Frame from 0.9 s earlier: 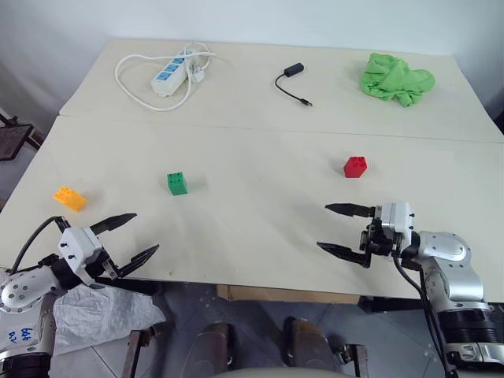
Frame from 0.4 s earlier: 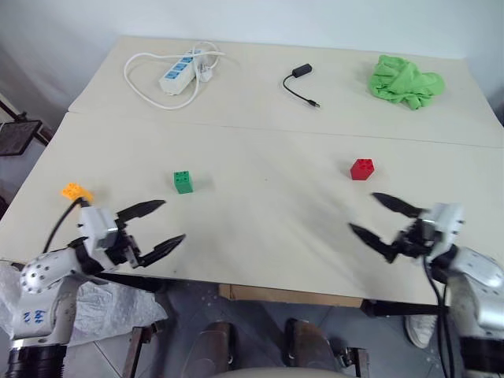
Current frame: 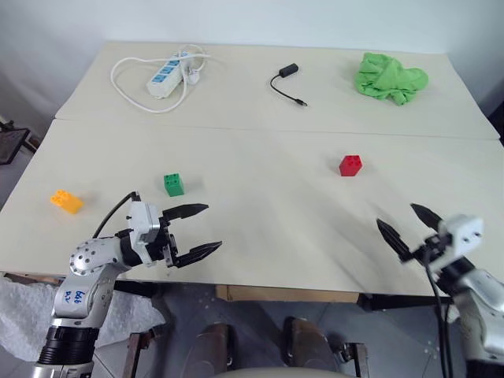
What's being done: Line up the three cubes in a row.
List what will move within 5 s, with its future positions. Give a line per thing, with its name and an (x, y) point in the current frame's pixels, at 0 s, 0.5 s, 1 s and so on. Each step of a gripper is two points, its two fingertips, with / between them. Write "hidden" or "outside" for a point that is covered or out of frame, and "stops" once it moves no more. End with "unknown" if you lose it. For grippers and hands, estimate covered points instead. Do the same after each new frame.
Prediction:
red cube: (350, 165) (356, 167) (351, 168) (308, 194) (303, 200) (304, 203) (310, 204) stops
green cube: (173, 185) (178, 183) (177, 183) (176, 184) (173, 185) (173, 185) (181, 183) (181, 183) (183, 183) (184, 182) (204, 186)
yellow cube: (67, 202) (70, 198) (70, 199) (69, 199) (63, 203) (65, 202) (74, 197) (74, 197) (76, 196) stops
left gripper: (209, 206)/(222, 242) (212, 207)/(224, 243) (209, 209)/(224, 243) (203, 215)/(218, 249) (184, 212)/(204, 244) (143, 215)/(171, 240) (89, 224)/(131, 230) (119, 201)/(159, 200) (158, 188)/(194, 190) (169, 183)/(199, 185) (193, 185)/(210, 193)
right gripper: (410, 204)/(376, 218) (378, 157)/(349, 163) (360, 158)/(345, 165) (308, 181)/(304, 199) (306, 176)/(305, 204) (322, 169)/(319, 204) (338, 185)/(331, 221) (339, 186)/(333, 222) (336, 186)/(330, 223) (335, 186)/(329, 224) (350, 194)/(342, 229)

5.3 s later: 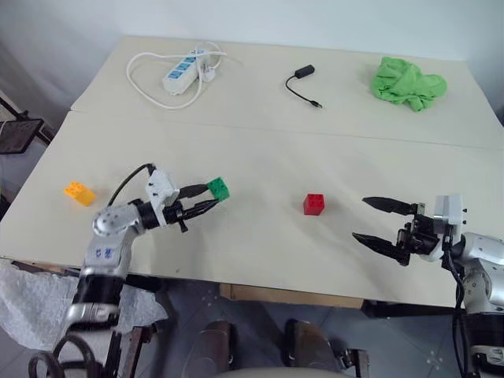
red cube: (313, 205) (311, 204) (314, 204) (312, 203) (310, 203) (310, 204) (306, 204) (301, 204) (306, 205) stops
green cube: (218, 189) (256, 203) (263, 202) (262, 200) (260, 201) (261, 201) (257, 202) stops
yellow cube: (80, 194) (74, 196) (78, 194) (74, 196) (72, 198) (73, 198) (65, 202) (60, 207) (102, 198) (179, 195) (216, 196)
left gripper: (209, 187)/(219, 201) (250, 195)/(253, 211) (258, 192)/(260, 212) (223, 189)/(232, 215) (131, 191)/(160, 217) (28, 259)/(72, 252) (28, 237)/(69, 233) (49, 206)/(83, 210) (95, 199)/(116, 207) (173, 192)/(184, 206) (210, 187)/(216, 208)
right gripper: (362, 199)/(352, 233) (363, 212)/(352, 248) (363, 225)/(352, 261) (348, 221)/(339, 259) (317, 204)/(312, 246) (298, 207)/(299, 252) (299, 207)/(298, 250) (302, 204)/(299, 248) (311, 205)/(307, 248) (329, 210)/(321, 250) (339, 212)/(328, 251)

